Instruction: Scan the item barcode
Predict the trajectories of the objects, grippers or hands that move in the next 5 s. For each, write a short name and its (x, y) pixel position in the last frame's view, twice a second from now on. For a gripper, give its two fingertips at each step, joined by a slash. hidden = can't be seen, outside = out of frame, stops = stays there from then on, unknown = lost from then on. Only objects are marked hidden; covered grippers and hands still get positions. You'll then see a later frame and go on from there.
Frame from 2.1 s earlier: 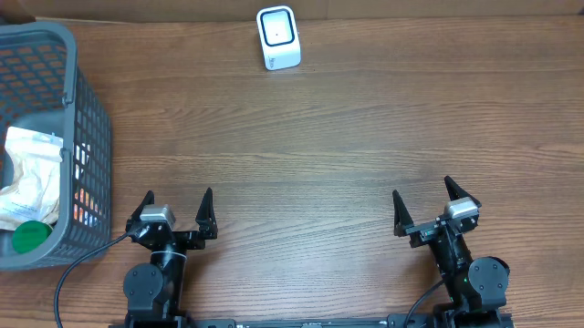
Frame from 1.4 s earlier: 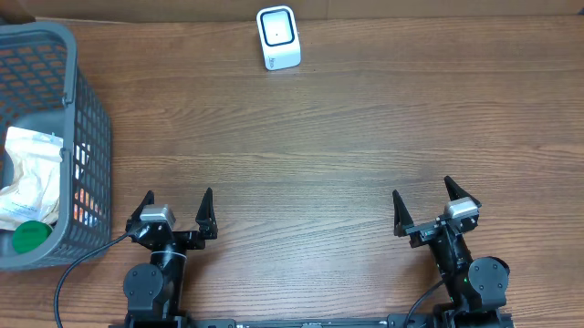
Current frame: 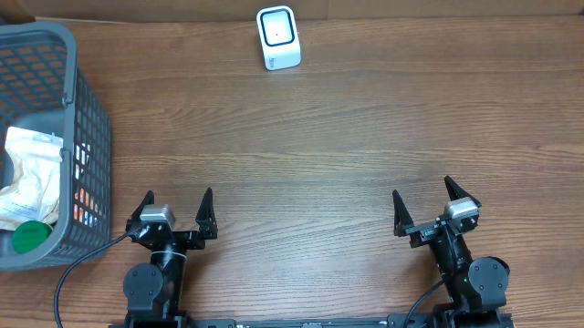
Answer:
robot's left gripper: (158, 192)/(204, 191) (158, 192)/(204, 191) (161, 192)/(208, 192) (159, 181)/(211, 190) (162, 130)/(215, 141) (166, 98)/(218, 101) (160, 97)/(214, 100) (73, 88)/(131, 73) outside outside outside/(21, 135)

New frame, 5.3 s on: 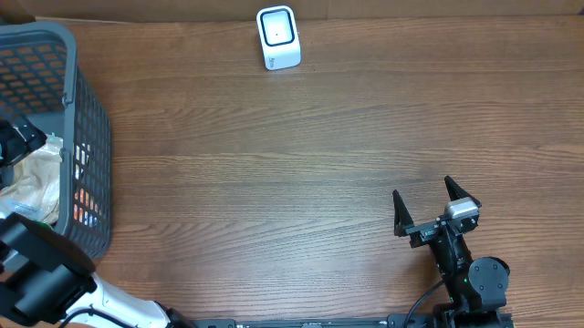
beige and brown snack pouch: (29, 179) (30, 179) (33, 179) (38, 175) (38, 165) (34, 157) (33, 155) (33, 155) (32, 154) (26, 142) (13, 104)
green-lidded jar: (32, 237) (32, 237) (32, 237) hidden hidden hidden hidden (55, 234) stops
robot's left gripper: (0, 168)/(41, 139) (11, 177)/(52, 157) (26, 185)/(55, 173) (50, 175)/(52, 174) (20, 151)/(20, 151) outside outside/(5, 149) (5, 180)/(32, 153) (38, 175)/(51, 161) (51, 164)/(52, 162) (0, 115)/(1, 113)

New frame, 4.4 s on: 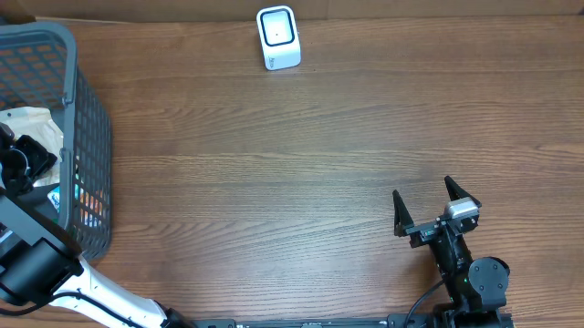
beige and brown snack pouch: (29, 149) (16, 116) (2, 56) (154, 58) (281, 77) (285, 108) (288, 133) (292, 137) (295, 140) stops
robot's left gripper: (50, 164)/(51, 162) (13, 124)/(14, 122) outside (177, 47)/(180, 47) (263, 116)/(265, 116) (280, 157)/(282, 157) (277, 157)/(312, 155) (280, 152)/(315, 152) (309, 108)/(350, 106) (278, 62)/(326, 59) (121, 35)/(186, 18)

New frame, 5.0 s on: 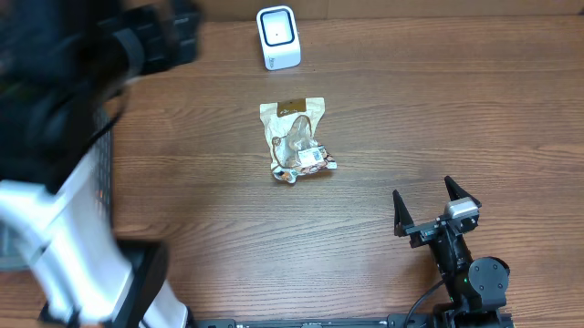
flat teal wipes packet: hidden (33, 150) (33, 150) (33, 150) hidden hidden hidden hidden hidden (137, 96) (204, 149)
robot's left gripper: (121, 35)/(186, 18) outside/(20, 98) outside/(27, 140) (24, 183)/(46, 147) (38, 161)/(65, 135) (44, 167)/(61, 153) (50, 161)/(51, 161) (50, 161)/(51, 161) (5, 103)/(5, 103) (197, 136)/(197, 136) (241, 185)/(241, 185)

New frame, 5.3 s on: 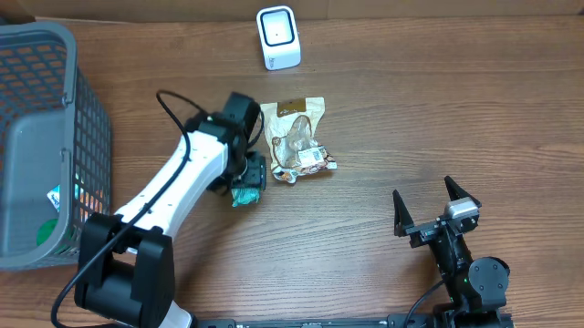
small teal tissue pack: (64, 194) (64, 194) (64, 194) (64, 194) (64, 194) (64, 194) (64, 194) (45, 169) (22, 137) (86, 129) (209, 137)
robot's left gripper: (227, 184)/(258, 182) (168, 92)/(216, 82) outside/(16, 94) outside/(5, 137) (23, 197)/(50, 167) (54, 196)/(75, 175) (58, 205)/(78, 183) (68, 197)/(70, 196) (39, 170)/(40, 168) (31, 92)/(33, 90) (210, 127)/(212, 127)

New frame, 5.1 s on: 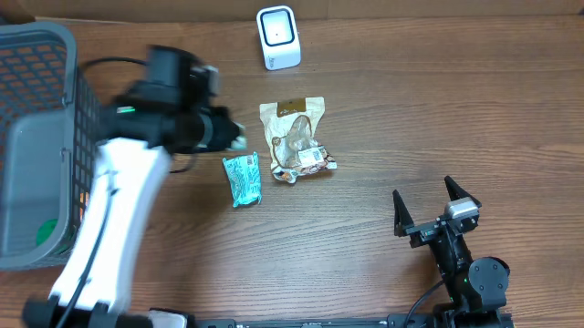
small teal tissue pack: (234, 138) (273, 165) (276, 170) stops
small orange packet: (89, 207) (89, 207) (89, 207) (89, 207) (89, 207) (89, 207) (89, 207) (89, 209) (85, 215) (72, 207) (61, 187)
green-lidded jar: (55, 234) (55, 234) (55, 234) (55, 234) (55, 234) (55, 234) (55, 234) (55, 234) (55, 234) hidden (31, 235)
robot's left gripper: (232, 136)/(234, 135) (266, 161)/(284, 161) (225, 134)/(273, 131) (59, 109)/(110, 78) outside/(13, 143) (48, 202)/(67, 174) (68, 200)/(86, 178) (83, 208)/(98, 193) (88, 200)/(88, 200) (59, 188)/(59, 188) (17, 129)/(27, 116)

